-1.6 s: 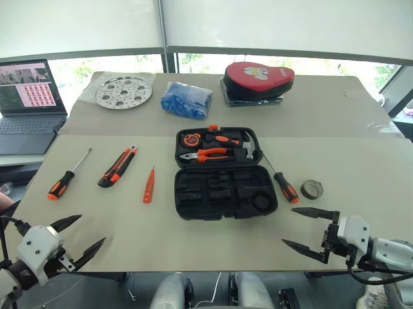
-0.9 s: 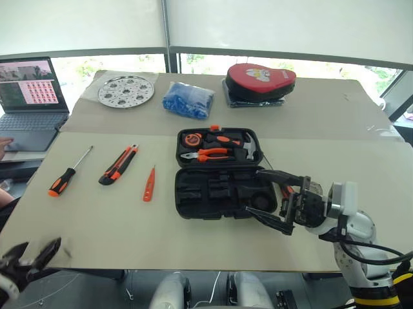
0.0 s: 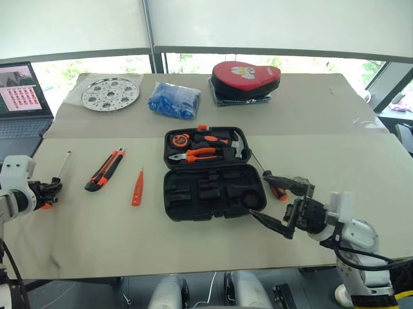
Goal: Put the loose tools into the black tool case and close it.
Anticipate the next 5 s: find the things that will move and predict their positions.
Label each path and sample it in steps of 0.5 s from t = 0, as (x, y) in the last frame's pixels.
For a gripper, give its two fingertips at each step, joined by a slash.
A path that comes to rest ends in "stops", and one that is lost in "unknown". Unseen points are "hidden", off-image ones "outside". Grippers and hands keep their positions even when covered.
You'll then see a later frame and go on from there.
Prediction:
black and orange screwdriver: (55, 184) (138, 178) (205, 173) (205, 174) (205, 174) (206, 175) (206, 176) (206, 176) (205, 177) (203, 177) (196, 178)
black and orange screwdriver: (272, 180) (274, 181) (277, 181) (278, 181) (277, 181) (279, 182) (278, 182) (278, 182) (280, 182) (285, 179) (244, 165)
orange voltage tester pen: (138, 189) (141, 188) (144, 187) (145, 186) (144, 187) hidden hidden (146, 186) (146, 187) (145, 187) (139, 190)
orange and black utility knife: (105, 170) (109, 169) (112, 167) (113, 167) (113, 167) (116, 166) (116, 167) (116, 167) (115, 167) (114, 168) (106, 171)
left gripper: (56, 179)/(62, 185) (136, 174)/(140, 180) (201, 171)/(203, 177) (204, 170)/(205, 176) (215, 168)/(213, 171) (212, 171)/(211, 174) (197, 174)/(197, 183) (143, 180)/(150, 212) (163, 178)/(170, 212) (164, 175)/(174, 209) (150, 182)/(161, 214)
right gripper: (261, 177)/(249, 210) (290, 176)/(274, 206) (311, 175)/(292, 204) (304, 178)/(285, 207) (301, 178)/(282, 206) (298, 180)/(279, 208) (310, 188)/(289, 212) (344, 202)/(319, 218) (303, 175)/(288, 190) (290, 178)/(283, 185) (241, 164)/(241, 171)

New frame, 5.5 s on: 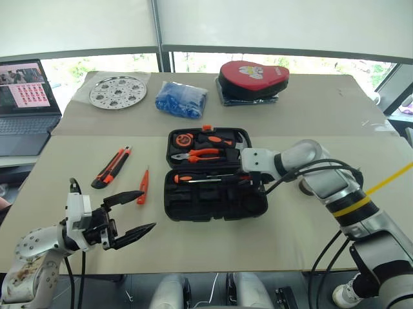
orange voltage tester pen: (143, 187) (140, 189) (140, 189) (140, 189) (140, 189) (143, 187) (141, 188) (144, 184) (158, 187) (184, 190) (195, 190)
left gripper: (145, 192)/(156, 223) (141, 194)/(153, 225) (142, 193)/(154, 224) (144, 191)/(156, 222) (103, 204)/(123, 224) (36, 225)/(66, 230) (117, 187)/(143, 188) (137, 189)/(146, 188) (151, 188)/(157, 191) (175, 188)/(178, 194) (185, 187)/(187, 195)
right gripper: (235, 177)/(235, 183) (232, 178)/(232, 185) (226, 179)/(226, 184) (217, 180)/(217, 184) (234, 180)/(231, 192) (270, 179)/(261, 207) (263, 162)/(256, 196) (256, 148)/(250, 187) (259, 159)/(255, 196) (264, 170)/(259, 204) (265, 174)/(261, 207)

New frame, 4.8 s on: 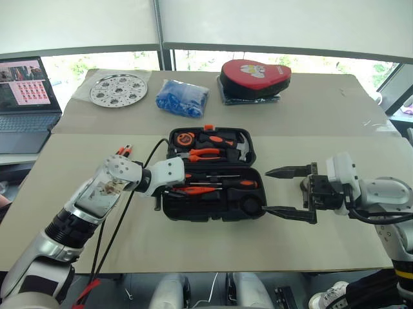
left gripper: (185, 187)/(187, 195) (185, 187)/(187, 195) (183, 187)/(184, 196) (187, 183)/(185, 197) (197, 178)/(199, 197) (201, 175)/(197, 180) (201, 187)/(199, 191) (206, 192)/(205, 195) (201, 184)/(199, 187) (205, 186)/(203, 190) (207, 188)/(205, 192)
right gripper: (265, 174)/(261, 208) (264, 173)/(260, 207) (263, 173)/(259, 206) (261, 173)/(257, 206) (261, 177)/(257, 209) (259, 178)/(256, 210) (259, 177)/(255, 208) (258, 178)/(254, 209) stops

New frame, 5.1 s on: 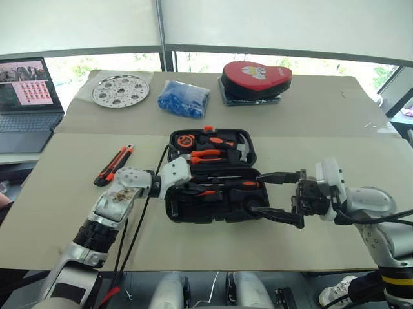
orange and black utility knife: (114, 166) (112, 167) (112, 167) (112, 168) (107, 169) (147, 169) (185, 192) (206, 207) (212, 207) stops
left gripper: (207, 189)/(205, 192) (205, 192)/(202, 195) (75, 198)/(99, 211) (61, 197)/(88, 202) (105, 162)/(123, 167) (151, 163)/(154, 176) (182, 188)/(185, 200) (201, 204)/(205, 216) (206, 203)/(209, 216) (212, 169)/(210, 178) (203, 201)/(201, 205)
right gripper: (256, 178)/(251, 209) (256, 178)/(250, 209) (267, 175)/(259, 208) (260, 169)/(251, 202) (253, 160)/(243, 194) (279, 163)/(268, 199) (280, 178)/(272, 213) (281, 187)/(274, 222) (278, 187)/(271, 221) (276, 189)/(268, 222) (275, 189)/(267, 221)

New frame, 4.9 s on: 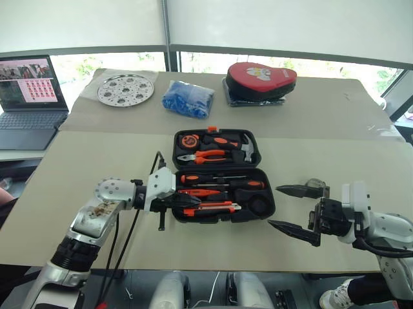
roll of black tape: (316, 188) (315, 188) (310, 188) (311, 188) (311, 188) (312, 188) (311, 187) (315, 188) (272, 185) (261, 204) (259, 206)
left gripper: (201, 200)/(200, 203) (207, 206)/(205, 209) (208, 212)/(206, 216) (209, 209)/(207, 213) (210, 207)/(208, 210) (169, 178)/(175, 203) (162, 175)/(167, 208) (167, 181)/(171, 215) (162, 192)/(165, 228) (161, 197)/(163, 233) (149, 180)/(161, 203)
right gripper: (275, 189)/(267, 221) (274, 189)/(265, 221) (274, 189)/(265, 220) (275, 188)/(266, 218) (277, 186)/(268, 216) (327, 203)/(308, 224) (324, 177)/(310, 199) (314, 183)/(308, 193) (267, 188)/(262, 194) (260, 205)/(254, 213) (273, 171)/(272, 187)

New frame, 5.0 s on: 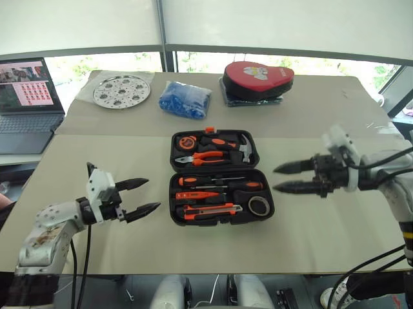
black and orange screwdriver: (205, 180) (204, 182) (209, 188) (208, 191) (208, 191) (206, 191) hidden hidden hidden hidden hidden
black and orange screwdriver: (234, 187) (232, 189) (238, 197) (237, 201) (237, 201) (236, 200) hidden hidden hidden hidden hidden
orange voltage tester pen: (199, 195) (197, 198) (201, 203) (199, 207) (199, 207) (199, 207) (201, 210) (203, 213) hidden hidden hidden
orange and black utility knife: (210, 212) (209, 214) (212, 221) (210, 226) (210, 226) (209, 225) (211, 228) (213, 231) hidden hidden hidden
roll of black tape: (259, 206) (257, 209) (262, 221) (261, 225) (261, 226) (261, 225) (265, 227) (268, 228) hidden hidden hidden
black tool case: (219, 179) (218, 180) (223, 187) (222, 191) (221, 190) (221, 192) (225, 200) (229, 208) (230, 216) (229, 217) (221, 196)
left gripper: (149, 180)/(161, 203) (170, 170)/(170, 173) (174, 176)/(176, 182) (158, 173)/(169, 182) (186, 165)/(184, 169) (183, 165)/(182, 171) (171, 178)/(173, 188) (159, 191)/(164, 204) (152, 185)/(158, 199) (179, 183)/(180, 188) (178, 187)/(176, 192)
right gripper: (273, 171)/(272, 187) (262, 168)/(263, 171) (268, 176)/(267, 181) (281, 165)/(274, 173) (259, 167)/(260, 171) (262, 169)/(263, 173) (273, 178)/(272, 185) (285, 188)/(282, 197) (300, 188)/(293, 200) (276, 239)/(275, 244) (254, 214)/(255, 218)

